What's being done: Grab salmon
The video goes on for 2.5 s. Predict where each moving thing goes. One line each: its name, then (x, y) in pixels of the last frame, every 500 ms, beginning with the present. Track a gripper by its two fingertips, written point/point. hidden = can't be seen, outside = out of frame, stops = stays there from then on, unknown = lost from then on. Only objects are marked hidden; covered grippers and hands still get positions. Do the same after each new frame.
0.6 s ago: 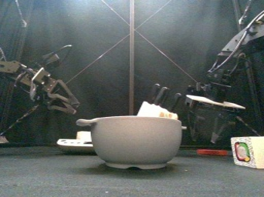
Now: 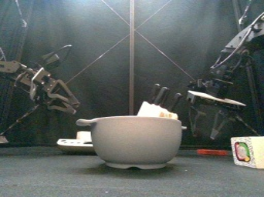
right gripper: (195, 137)/(212, 139) (197, 137)/(215, 139) (200, 145)/(218, 147) (203, 154)/(222, 151) (204, 154)/(218, 151) (205, 154)/(215, 152)

